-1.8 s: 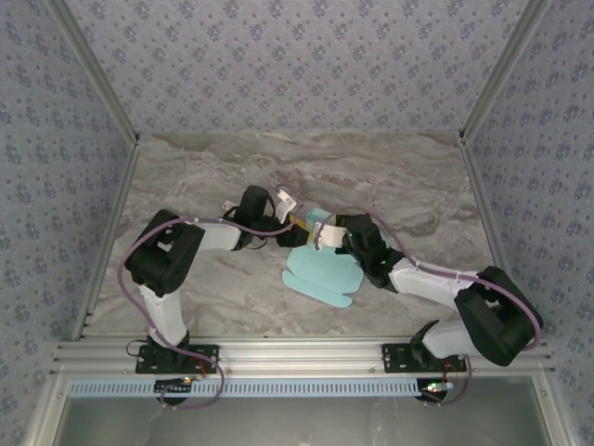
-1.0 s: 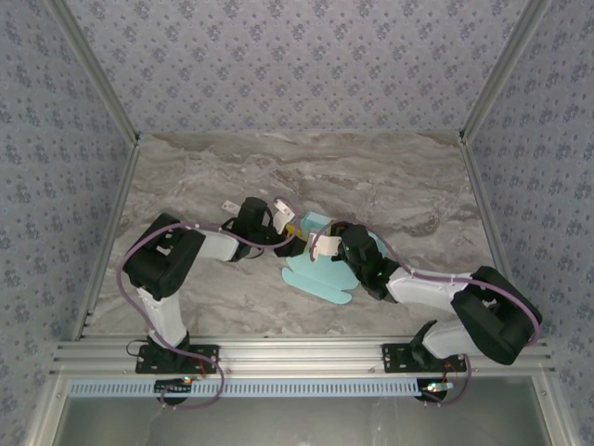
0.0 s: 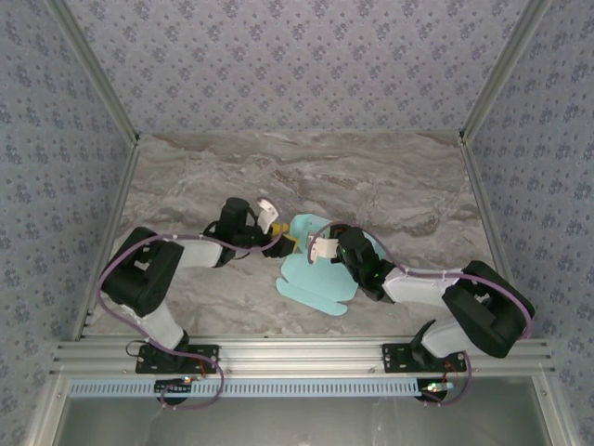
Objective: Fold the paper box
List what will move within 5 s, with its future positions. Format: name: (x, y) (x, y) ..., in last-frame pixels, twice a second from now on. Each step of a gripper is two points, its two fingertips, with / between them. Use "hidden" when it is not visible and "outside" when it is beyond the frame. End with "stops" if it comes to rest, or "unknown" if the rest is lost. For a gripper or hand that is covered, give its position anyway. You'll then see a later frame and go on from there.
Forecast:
robot's left gripper: (288, 228)/(298, 241) (270, 221)/(281, 229) (294, 228)/(303, 237) (300, 230)/(309, 241) (301, 227)/(312, 238) (301, 224)/(312, 235) (301, 222)/(311, 231) (303, 222)/(312, 228) (305, 221)/(310, 223) (306, 219)/(314, 222) (301, 218)/(313, 225)

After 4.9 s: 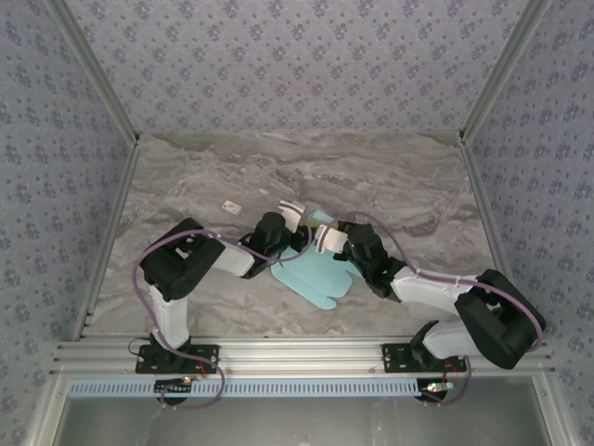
robot's left gripper: (302, 218)/(314, 224) (297, 217)/(312, 226) (293, 216)/(312, 226) (298, 216)/(312, 225) (305, 216)/(312, 220) (298, 213)/(313, 222) (293, 215)/(312, 229) (298, 222)/(311, 233) (302, 229)/(312, 238) (308, 230)/(314, 235) (309, 227)/(314, 230)

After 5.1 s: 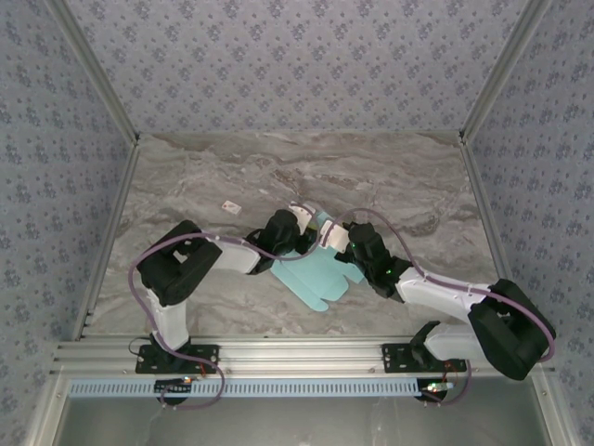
robot's left gripper: (309, 226)/(314, 229) (309, 222)/(312, 223) (308, 222)/(313, 224) (301, 220)/(315, 227) (297, 214)/(316, 224) (305, 216)/(315, 221) (306, 212)/(314, 215) (297, 213)/(314, 223) (298, 216)/(314, 227) (289, 207)/(307, 220) (283, 190)/(303, 197)

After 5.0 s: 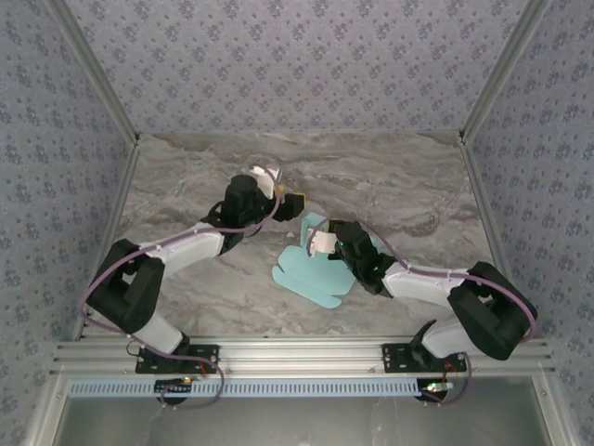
robot's left gripper: (283, 190)/(303, 196) (289, 212)/(305, 215) (297, 214)/(306, 215) (301, 216)/(306, 216) (302, 216)/(305, 216) (298, 217)/(305, 216) (276, 204)/(292, 204) (286, 227)/(300, 236) (303, 231)/(311, 237) (305, 229)/(311, 233) (309, 230)/(311, 231)

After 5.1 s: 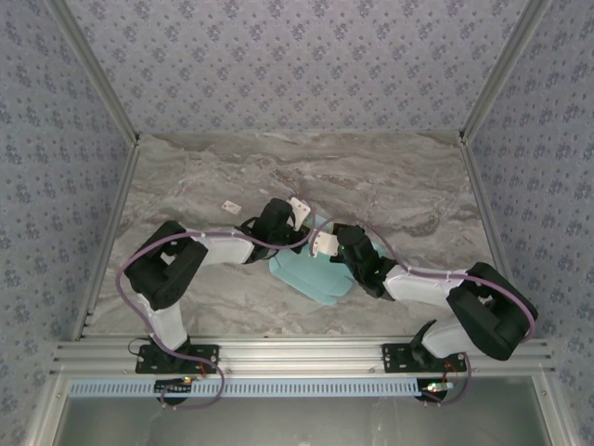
light teal paper box: (324, 256) (318, 251) (309, 241) (309, 238) (308, 238) stops
robot's left gripper: (309, 230)/(311, 231) (308, 230)/(309, 230) (296, 218)/(298, 219) (289, 216)/(291, 216) (287, 216)/(289, 216) (286, 214)/(287, 214) (282, 213)/(283, 214) stops
robot's right gripper: (333, 227)/(334, 227) (331, 232)/(337, 219) (340, 225)/(358, 207) (335, 209)/(360, 199) (332, 218)/(355, 211) (321, 220)/(338, 217) (317, 216)/(332, 214) (330, 235)/(352, 232) (330, 240)/(352, 244) (329, 235)/(348, 241) (326, 232)/(343, 236)

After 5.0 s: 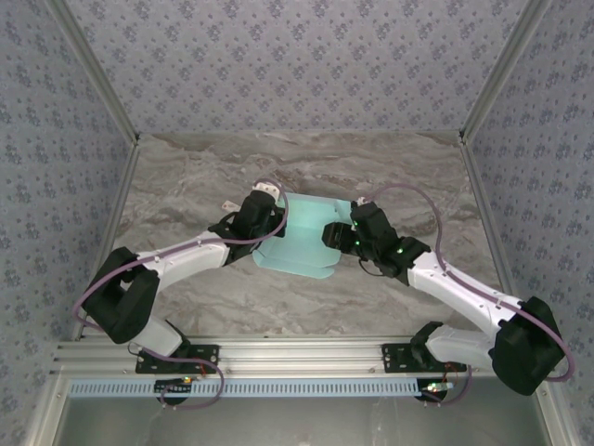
robot's right gripper: (326, 232)/(342, 236) (316, 235)/(330, 236) (313, 238)/(327, 238) (322, 232)/(342, 229) (367, 208)/(388, 208) (353, 227)/(367, 228) (337, 225)/(347, 224) (330, 225)/(339, 224) (326, 224)/(335, 222) (330, 220)/(336, 219) (334, 216)/(339, 214)

